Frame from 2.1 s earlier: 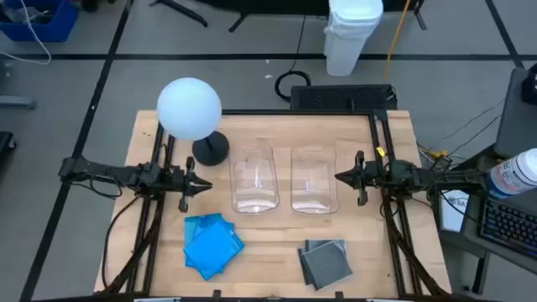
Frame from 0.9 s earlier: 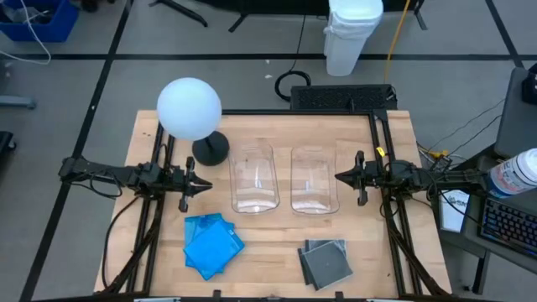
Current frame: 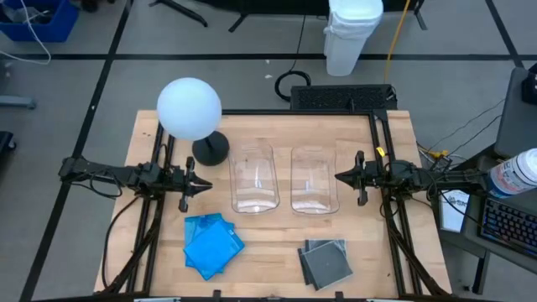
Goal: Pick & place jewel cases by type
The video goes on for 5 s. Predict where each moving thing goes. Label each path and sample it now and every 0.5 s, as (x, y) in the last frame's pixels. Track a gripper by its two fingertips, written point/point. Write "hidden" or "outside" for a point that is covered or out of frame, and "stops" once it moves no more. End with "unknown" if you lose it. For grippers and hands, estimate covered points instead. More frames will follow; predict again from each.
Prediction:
robot's left gripper: (214, 185)/(214, 188) (214, 185)/(214, 188) (214, 185)/(214, 188) (214, 185)/(214, 188) (214, 184)/(213, 187) (213, 183)/(213, 186) (214, 175)/(214, 177) (213, 172)/(214, 174) (213, 172)/(213, 174) (212, 187)/(212, 190) (237, 224)/(236, 226)
robot's right gripper: (333, 178)/(333, 178) (333, 178)/(333, 178) (333, 178)/(333, 178) (333, 178)/(333, 178) (333, 178)/(333, 178) (333, 178)/(333, 178) (334, 176)/(334, 176) (335, 175)/(335, 172) (336, 174)/(336, 168) (340, 208)/(339, 201) (355, 229)/(355, 223)

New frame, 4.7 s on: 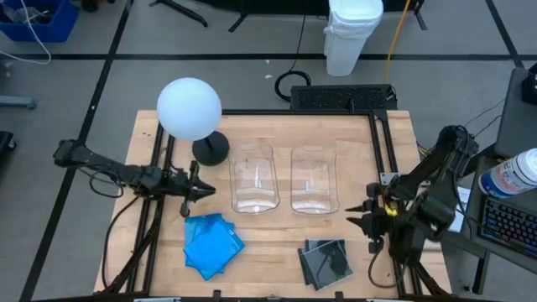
robot's left gripper: (218, 191)/(218, 194) (252, 248)/(251, 251) (287, 280)/(285, 282) (292, 280)/(290, 283) (297, 273)/(296, 276) (297, 274)/(296, 276) (300, 271)/(298, 274) (303, 269)/(302, 272) (302, 268)/(301, 270) (304, 262)/(303, 264) (302, 263)/(301, 265)
robot's right gripper: (345, 216)/(345, 209) (360, 241)/(360, 234) (367, 253)/(369, 247) (359, 268)/(362, 263) (355, 269)/(358, 263) (351, 270)/(355, 260) (351, 268)/(355, 257) (352, 268)/(357, 257) (355, 266)/(359, 255) stops

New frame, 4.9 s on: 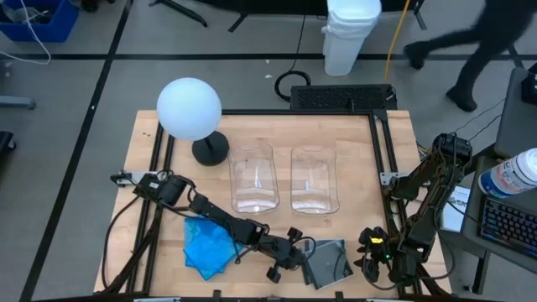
gray jewel case: (328, 264) (329, 264) (329, 264) (330, 264) (331, 264) (331, 264) (332, 264) (334, 265) (336, 265) (341, 265) (341, 266)
robot's left gripper: (303, 262)/(301, 265) (306, 257)/(305, 259) (309, 255)/(308, 258) (311, 254)/(310, 257) (307, 263)/(306, 265) (308, 259)/(307, 261) (309, 257)/(308, 260) (308, 255)/(308, 257) (310, 255)/(309, 258) (312, 253)/(311, 255) (310, 258)/(309, 260)
robot's right gripper: (354, 264)/(358, 253) (354, 264)/(359, 253) (356, 264)/(361, 253) (362, 267)/(367, 257) (362, 265)/(367, 255) (362, 264)/(367, 254) (362, 264)/(367, 253) (362, 264)/(367, 253) (362, 263)/(366, 253) (362, 263)/(366, 252) (366, 275)/(371, 266)

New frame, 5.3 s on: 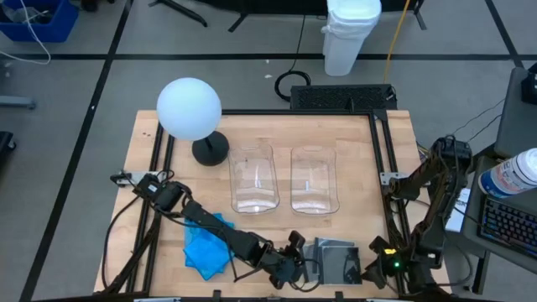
robot's left gripper: (306, 260)/(305, 262) (306, 259)/(305, 262) (308, 255)/(307, 257) (308, 252)/(307, 254) (308, 252)/(307, 254) (307, 254)/(306, 257) (317, 278)/(317, 279) (323, 262)/(323, 262) stops
robot's right gripper: (361, 277)/(367, 270) (360, 274)/(366, 266) (360, 271)/(365, 262) (359, 266)/(363, 260) (361, 263)/(361, 262) (361, 265)/(362, 263) (360, 265)/(361, 263) (357, 266)/(359, 263) (355, 265)/(356, 262) (361, 274)/(363, 270) (364, 276)/(368, 271)

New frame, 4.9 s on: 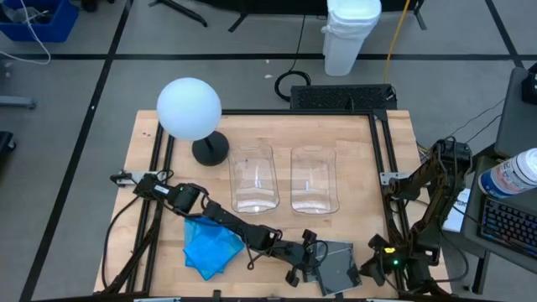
robot's left gripper: (320, 263)/(320, 263) (320, 262)/(320, 263) (321, 260)/(321, 261) (321, 261)/(321, 262) (321, 263)/(321, 264) (310, 265)/(307, 268) (296, 284)/(294, 288) outside (302, 291)/(300, 295) (302, 288)/(300, 290) (319, 285)/(317, 288)
robot's right gripper: (364, 277)/(366, 272) (360, 274)/(365, 269) (355, 276)/(359, 271) (355, 275)/(357, 271) (355, 275)/(356, 272) (354, 274)/(355, 271) (353, 269)/(353, 269) (352, 266)/(352, 266) (352, 266)/(352, 266) (356, 263)/(356, 263) (354, 262)/(354, 262)

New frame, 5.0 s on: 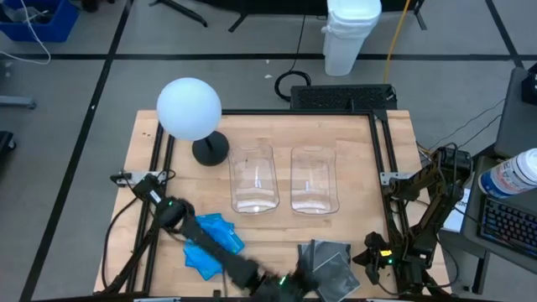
gray jewel case: (333, 279) (333, 279) (333, 278) (335, 277) (336, 276) (337, 275) (338, 275) stops
robot's left gripper: (323, 282)/(321, 285) (332, 297)/(330, 300) outside (319, 300)/outside (322, 293)/(320, 297) (322, 293)/(321, 297) (323, 292)/(322, 296) (324, 289)/(323, 293) (326, 286)/(325, 290) (327, 284)/(325, 288) (323, 297)/(322, 300)
robot's right gripper: (354, 262)/(354, 262) (354, 262)/(354, 262) (354, 262)/(354, 262) (354, 262)/(354, 262) (356, 269)/(356, 268) (362, 275)/(364, 270) (364, 278)/(366, 273) (363, 277)/(364, 273) (362, 280)/(363, 276) (359, 278)/(359, 277) (356, 279)/(356, 278)

